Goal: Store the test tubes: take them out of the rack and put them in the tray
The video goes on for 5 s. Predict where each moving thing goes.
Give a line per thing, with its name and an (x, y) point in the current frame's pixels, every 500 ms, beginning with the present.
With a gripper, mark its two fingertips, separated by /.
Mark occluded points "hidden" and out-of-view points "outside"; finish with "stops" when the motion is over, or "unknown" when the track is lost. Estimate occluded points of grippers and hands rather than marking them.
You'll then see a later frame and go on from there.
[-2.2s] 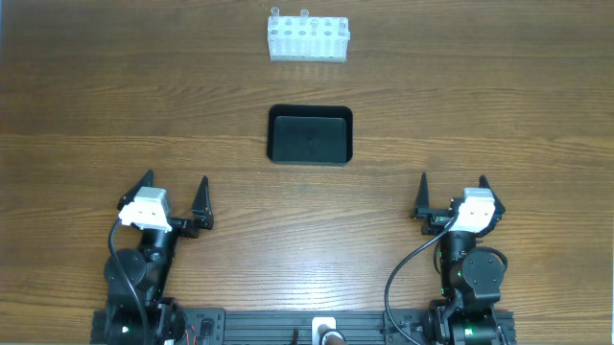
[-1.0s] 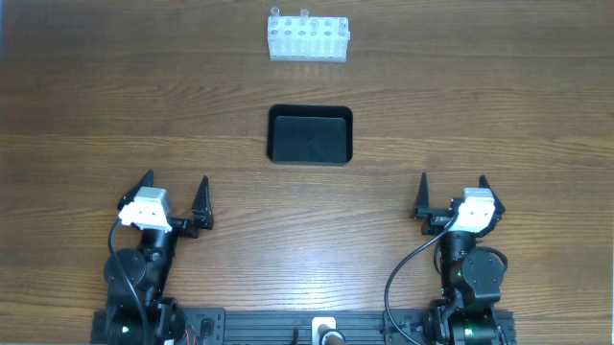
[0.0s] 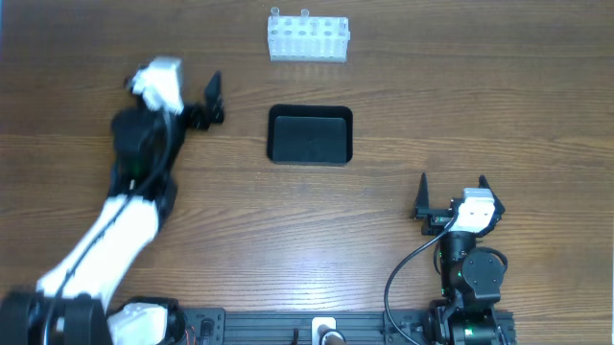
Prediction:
clear test tube: (276, 27) (276, 27) (276, 27) hidden hidden hidden hidden hidden hidden (289, 111) hidden
left gripper: (158, 63)/(218, 71) (213, 33)/(263, 34) (242, 17)/(287, 15) (251, 18)/(293, 17) (265, 19)/(284, 19) (272, 19)/(281, 19) (275, 25)/(283, 25) (279, 54)/(287, 55) (283, 83)/(291, 85) (286, 104)/(294, 106) (286, 111)/(294, 113)

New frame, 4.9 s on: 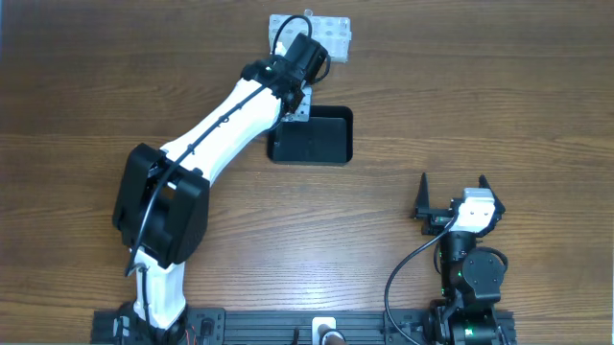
clear test tube: hidden hidden hidden (310, 148) (315, 158) stops
left gripper: (286, 111)/(294, 113) (286, 112)/(295, 114) (281, 105)/(302, 109) (285, 38)/(308, 41) (287, 13)/(312, 15) (287, 17)/(311, 18) (290, 17)/(314, 18) (295, 18)/(313, 19) (301, 20)/(311, 21) (302, 20)/(311, 21) (300, 7)/(309, 9)

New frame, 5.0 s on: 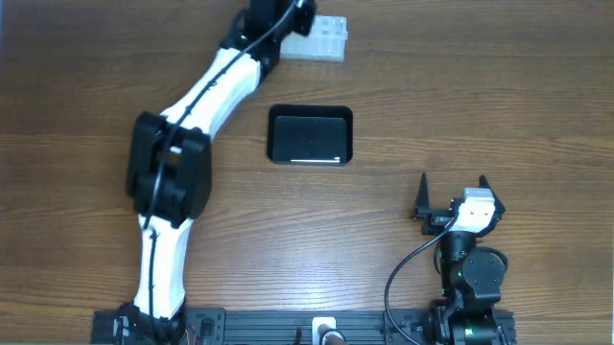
left gripper: (300, 7)/(309, 9) (270, 27)/(279, 29) (277, 77)/(286, 79) (280, 108)/(291, 110) (267, 63)/(291, 67) (162, 102)/(217, 107) (129, 131)/(194, 138) (144, 155)/(203, 162) (153, 169)/(209, 177) stops

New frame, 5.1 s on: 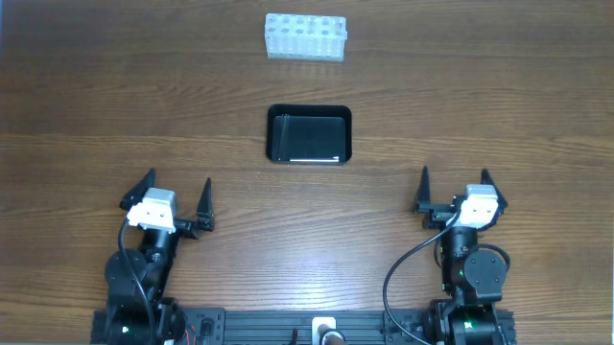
right gripper: (425, 166)/(485, 169) (379, 113)/(437, 103) (313, 69)/(366, 59) (285, 47)/(336, 42) (282, 32)/(333, 28) (279, 29)/(331, 26) (285, 28)/(330, 26) (295, 29)/(325, 27) (304, 31)/(319, 30) stops

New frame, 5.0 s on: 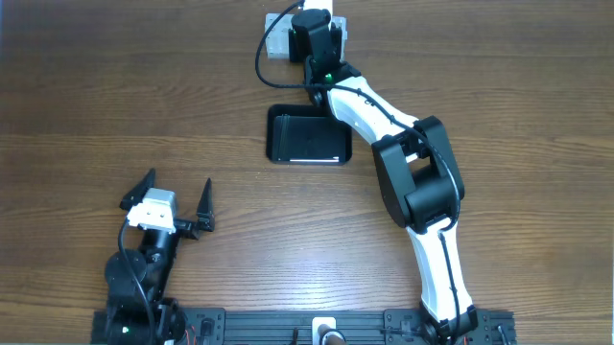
clear test tube: hidden hidden hidden hidden (302, 128) (298, 135) (299, 137) (300, 138) (301, 140) (309, 148) (312, 154)
right gripper: (308, 31)/(317, 30) (309, 28)/(317, 27) (312, 23)/(321, 22) (311, 51)/(320, 50) (299, 117)/(308, 117) (297, 122)/(306, 122) (300, 110)/(314, 109) (302, 98)/(323, 97) (304, 86)/(331, 84) (316, 36)/(361, 31) (317, 32)/(365, 28)

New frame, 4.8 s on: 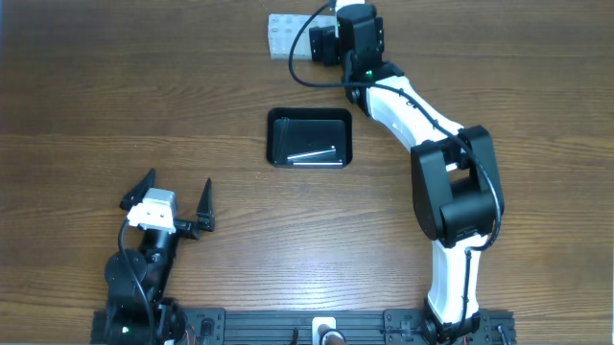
right gripper: (317, 34)/(365, 30) (317, 29)/(365, 25) (325, 28)/(359, 25) (333, 27)/(354, 26) (340, 27)/(349, 26) (339, 28)/(348, 27) (339, 29)/(347, 29) (345, 8)/(354, 7) (339, 57)/(348, 55) (324, 101)/(333, 101) (318, 124)/(326, 124)

